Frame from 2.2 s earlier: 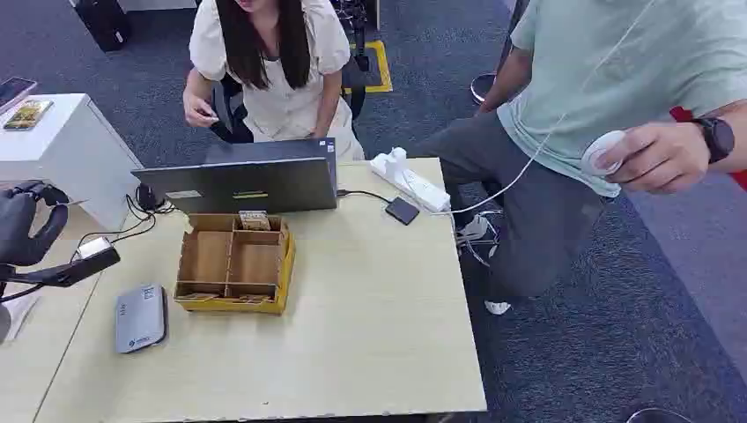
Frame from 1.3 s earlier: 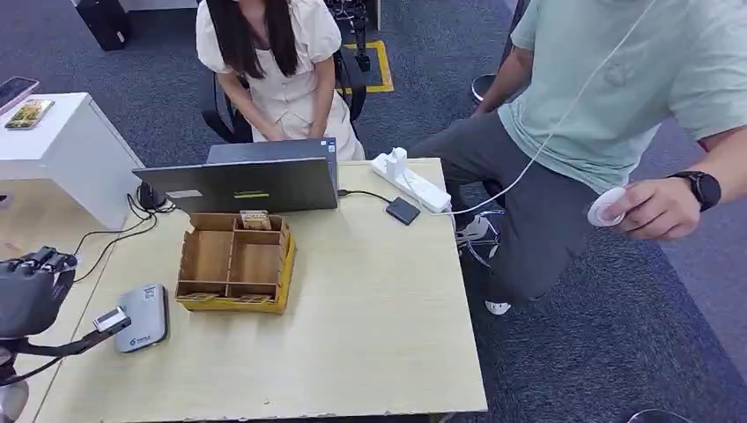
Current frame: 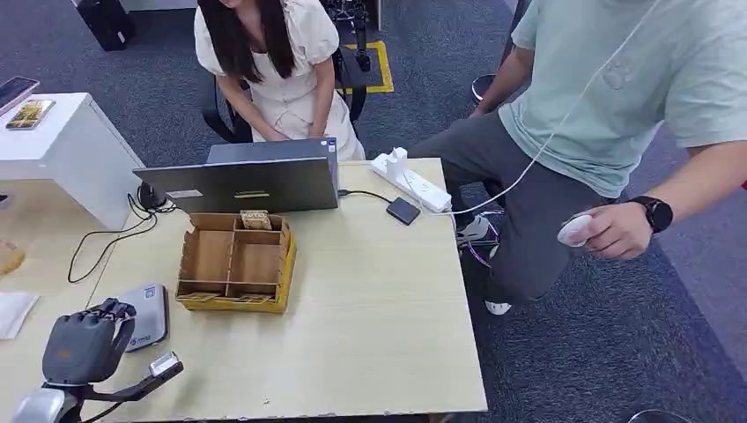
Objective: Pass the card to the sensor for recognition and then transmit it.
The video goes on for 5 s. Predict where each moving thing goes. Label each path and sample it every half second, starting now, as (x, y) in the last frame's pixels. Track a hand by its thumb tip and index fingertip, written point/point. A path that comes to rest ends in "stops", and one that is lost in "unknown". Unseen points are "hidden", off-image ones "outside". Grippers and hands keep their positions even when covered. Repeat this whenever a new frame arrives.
white card: (125, 317) (145, 312) (158, 308) (149, 311) (124, 318) (99, 325) (107, 327) (118, 324) stops
gray card reader: (141, 318) (141, 318) (141, 318) (141, 318) (141, 318) (141, 318) (142, 317) (155, 314) stops
white handheld controller: (585, 230) (570, 242) (569, 254) (584, 262) (595, 265) (606, 268) (607, 262) (603, 253) (605, 249) (604, 240) (604, 231)
robot hand: (128, 319)/(131, 310) (150, 314)/(150, 305) (163, 311)/(163, 303) (153, 314)/(153, 305) (127, 320)/(126, 309) (100, 325)/(99, 314) (110, 331)/(109, 321) (118, 330)/(118, 320) stops
man's right-side hand with watch: (574, 216)/(570, 240) (557, 229)/(554, 252) (552, 242)/(554, 265) (565, 251)/(572, 274) (575, 254)/(583, 277) (585, 257)/(594, 280) (584, 252)/(592, 275) (579, 242)/(589, 264) (580, 237)/(591, 259) (581, 227)/(589, 248) (581, 216)/(587, 236)

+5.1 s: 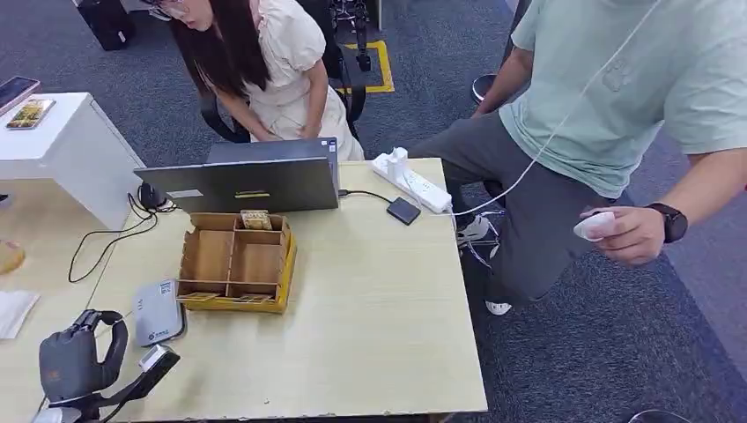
white card: (117, 321) (126, 319) (133, 322) (146, 325) (158, 330) (166, 334) (164, 333) (163, 331) (167, 327) (175, 331) (176, 332)
gray card reader: (159, 312) (159, 312) (159, 312) (159, 312) (159, 311) (158, 311) (158, 310) (158, 310) (158, 310) (159, 307) (152, 296)
white handheld controller: (603, 229) (592, 229) (586, 233) (577, 237) (575, 238) (573, 238) (564, 240) (557, 244) (551, 249) (552, 250) (559, 247)
robot hand: (118, 325)/(116, 316) (127, 323)/(125, 314) (134, 326)/(131, 317) (148, 330)/(146, 322) (160, 335)/(159, 327) (169, 339)/(168, 330) (168, 337)/(166, 329) (167, 336)/(164, 328) (172, 334)/(169, 326) (181, 340)/(179, 332) (182, 341)/(179, 333)
man's right-side hand with watch: (581, 214)/(587, 234) (570, 215)/(575, 233) (566, 220)/(570, 238) (557, 224)/(561, 243) (555, 225)/(558, 245) (553, 226)/(556, 245) (545, 228)/(547, 247) (538, 232)/(539, 251) (532, 237)/(530, 257) (533, 240)/(533, 261) (539, 236)/(541, 257)

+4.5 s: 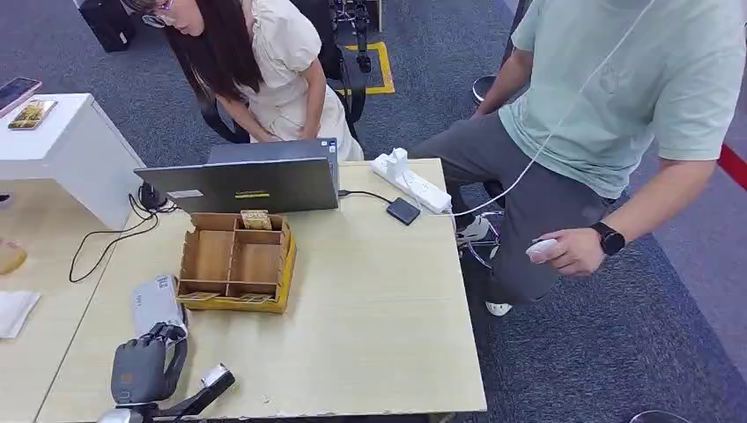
white card: (175, 331) (176, 332) (172, 331) (150, 323) (128, 314) (112, 278) (123, 214) (163, 146) (185, 107) (146, 75) (75, 87)
gray card reader: (159, 307) (152, 296) (146, 286) stops
white handheld controller: (552, 250) (559, 247) (566, 239) (574, 210) (583, 180) (555, 109) (514, 59) (479, 61) (475, 68) (502, 72) (538, 69)
robot hand: (181, 340)/(179, 332) (182, 341)/(179, 333) (177, 340)/(175, 332) (155, 329)/(152, 320) (132, 318)/(128, 309) (117, 280)/(113, 271) (128, 217)/(124, 207) (168, 153)/(164, 140) (196, 147)/(186, 111) (210, 160)/(185, 90) (187, 163)/(157, 86)
man's right-side hand with watch: (533, 240)/(533, 261) (539, 236)/(541, 257) (547, 227)/(548, 247) (561, 196)/(555, 214) (575, 164)/(562, 182) (548, 90)/(534, 103) (506, 37)/(492, 48) (471, 38)/(455, 50) (468, 46)/(452, 59) (495, 51)/(480, 69) (529, 48)/(514, 71)
woman's left-side hand: (281, 140)/(282, 150) (281, 139)/(279, 148) (272, 135)/(268, 144) (232, 123)/(227, 129) (191, 110)/(186, 113) (185, 110)/(179, 111) (177, 115)/(169, 121) (176, 122)/(164, 133) (190, 102)/(180, 107) (149, 70)/(138, 70) (90, 78)/(78, 76)

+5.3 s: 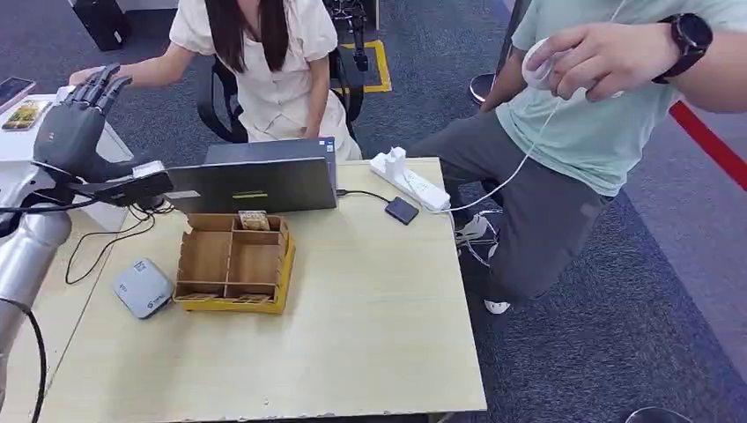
white card: (67, 95) (66, 101) (59, 105) stops
white handheld controller: (551, 64) (595, 58) (648, 61) (660, 65) (641, 75) (618, 90) (593, 116) (580, 128) (572, 135) stops
robot hand: (159, 165)/(128, 79) (102, 140)/(96, 54) (96, 137)/(92, 51) outside outside (5, 233)/(38, 150) (28, 290)/(79, 192) (43, 299)/(94, 205) (146, 334)/(186, 268) (196, 353)/(225, 291) (202, 350)/(225, 288)
man's right-side hand with watch: (543, 43)/(528, 67) (586, 37)/(570, 65) (638, 44)/(621, 77) (649, 49)/(633, 81) (629, 62)/(613, 88) (605, 78)/(589, 101) (580, 104)/(565, 125) (568, 118)/(553, 139) (560, 124)/(545, 144) stops
woman's left-side hand: (82, 82)/(70, 84) (81, 88)/(70, 87) (79, 90)/(66, 88) (91, 88)/(78, 85) (130, 81)/(118, 79) (165, 83)/(155, 83) (190, 99)/(181, 99) (196, 106)/(186, 106) (193, 109)/(183, 109) (190, 114)/(183, 115) (174, 154)/(162, 162)

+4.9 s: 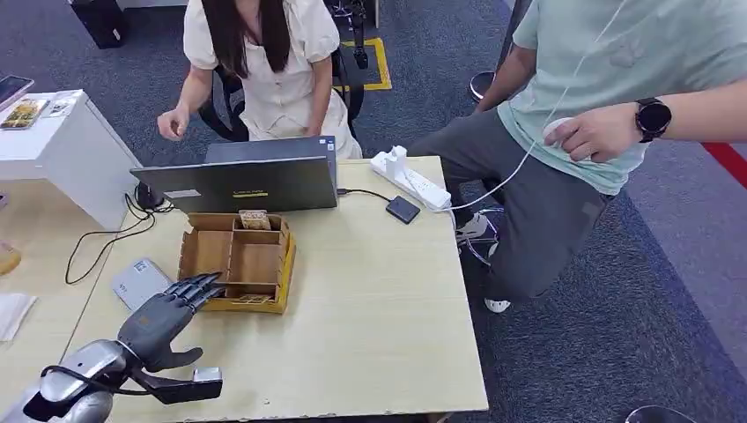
gray card reader: (142, 287) (142, 287) (126, 311) (120, 319) stops
white handheld controller: (571, 133) (573, 131) (567, 144) (565, 158) (568, 158) (586, 144) (594, 134) (596, 141) (602, 146) stops
robot hand: (201, 352)/(224, 290) (208, 345)/(228, 280) (214, 334)/(228, 268) (212, 325)/(225, 259) (198, 314)/(208, 250) (197, 314)/(205, 250) (186, 313)/(195, 247) (166, 303)/(180, 236) (155, 309)/(173, 243) (143, 321)/(164, 253) (130, 336)/(155, 267)
man's right-side hand with watch: (560, 122)/(545, 143) (561, 118)/(547, 138) (558, 132)/(544, 152) (558, 145)/(544, 167) (560, 145)/(546, 167) (577, 130)/(561, 153) (585, 122)/(571, 145) (587, 129)/(572, 153) (593, 133)/(579, 158) stops
woman's left-side hand: (177, 129)/(170, 133) (160, 255)/(128, 278) (151, 281)/(113, 304) (147, 287)/(109, 308) (135, 259)/(86, 272) (196, 132)/(189, 137) (250, 138)/(242, 151) stops

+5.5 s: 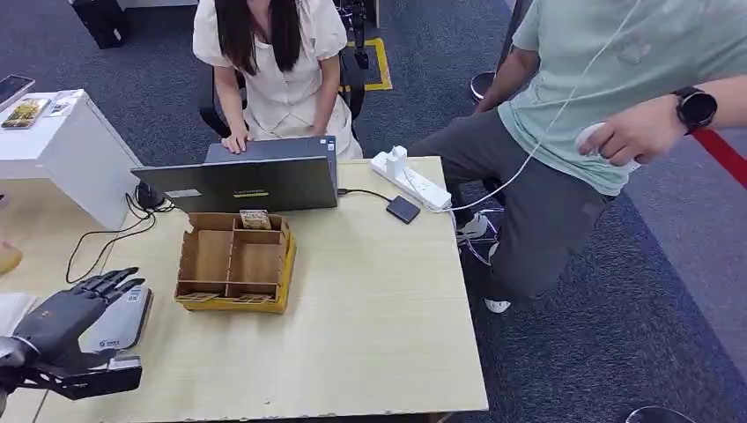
wooden organizer with yellow base: (236, 264) (236, 264) (236, 264) (236, 264) (236, 264) (236, 264) (236, 264) (236, 264) (236, 264) (239, 276) (242, 285)
white handheld controller: (606, 140) (593, 124) (585, 114) (580, 112) (577, 112) stops
robot hand: (117, 352)/(145, 280) (139, 344)/(167, 275) (166, 341)/(194, 272) (189, 340)/(218, 272) (203, 339)/(230, 272) (211, 340)/(237, 273) (217, 341)/(243, 275) (221, 342)/(246, 276) (223, 345)/(250, 280) (223, 333)/(239, 299) (223, 324)/(231, 313)
man's right-side hand with watch: (595, 127)/(580, 152) (582, 113)/(568, 134) (574, 103)/(560, 122) (570, 101)/(557, 121) (566, 102)/(553, 122) stops

